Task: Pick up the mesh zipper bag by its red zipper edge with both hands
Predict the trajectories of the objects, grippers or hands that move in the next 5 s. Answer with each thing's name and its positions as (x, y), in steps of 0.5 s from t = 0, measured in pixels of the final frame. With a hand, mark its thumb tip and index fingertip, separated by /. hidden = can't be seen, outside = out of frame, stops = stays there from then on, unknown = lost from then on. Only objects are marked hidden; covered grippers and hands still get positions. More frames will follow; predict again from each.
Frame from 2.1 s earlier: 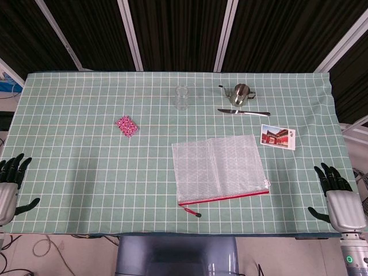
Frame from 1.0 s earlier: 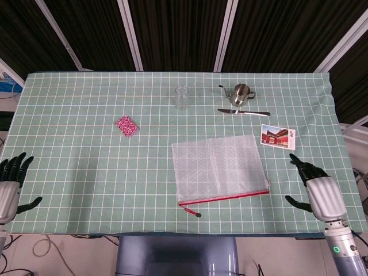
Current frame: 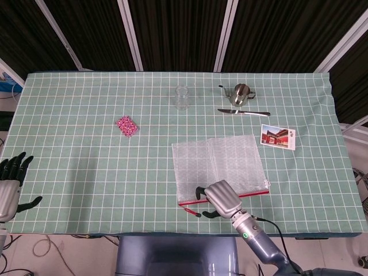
mesh bag with red zipper: (220, 168) (220, 168) (220, 168) (220, 168) (220, 169) (220, 169) (220, 169) (223, 161) (216, 158) (212, 160) (212, 161)
left hand: (42, 197)/(33, 156) (43, 197)/(34, 156) (43, 198)/(35, 156) (43, 198)/(35, 156) (43, 198)/(34, 156) (42, 198)/(34, 156) (42, 197)/(33, 156) (54, 191)/(47, 150) (101, 164)/(107, 128) (151, 156)/(162, 137) (166, 163)/(174, 151)
right hand: (203, 213)/(198, 199) (191, 215)/(188, 204) (189, 215)/(187, 206) (190, 214)/(190, 207) (191, 213)/(192, 208) (193, 211)/(193, 208) (189, 206)/(189, 202) (191, 175)/(191, 172) (184, 159)/(184, 155) (180, 161)/(180, 157) (179, 162)/(179, 159)

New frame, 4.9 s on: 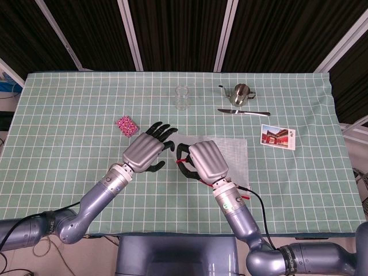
mesh bag with red zipper: (212, 161) (212, 161) (212, 161) (211, 161) (210, 161) (206, 159) (200, 154) (191, 144) (182, 136) (182, 137) (182, 142)
left hand: (164, 162)/(173, 150) (174, 164)/(178, 152) (179, 164)/(181, 156) (178, 160)/(181, 157) (179, 156)/(181, 153) (179, 150)/(182, 148) (179, 143)/(181, 140) (158, 133)/(161, 130) (132, 128)/(135, 125) (127, 129)/(129, 126) (129, 140)/(132, 121)
right hand: (179, 162)/(179, 159) (180, 162)/(180, 158) (181, 163)/(182, 159) (184, 163)/(184, 159) (190, 163)/(190, 159) (194, 163)/(194, 159) (199, 162)/(199, 158) (220, 152)/(220, 148) (243, 141)/(244, 137) (253, 137)/(253, 133) (254, 140)/(254, 130)

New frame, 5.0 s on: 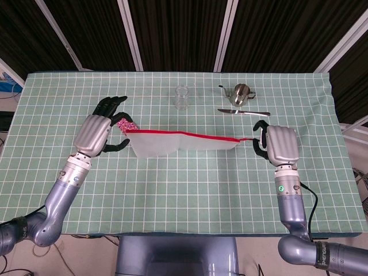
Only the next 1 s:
mesh bag with red zipper: (182, 142) (187, 174) (187, 174)
left hand: (129, 140)/(132, 121) (115, 150)/(118, 117) (64, 178)/(62, 137)
right hand: (254, 140)/(254, 130) (255, 156)/(263, 113) (277, 180)/(282, 137)

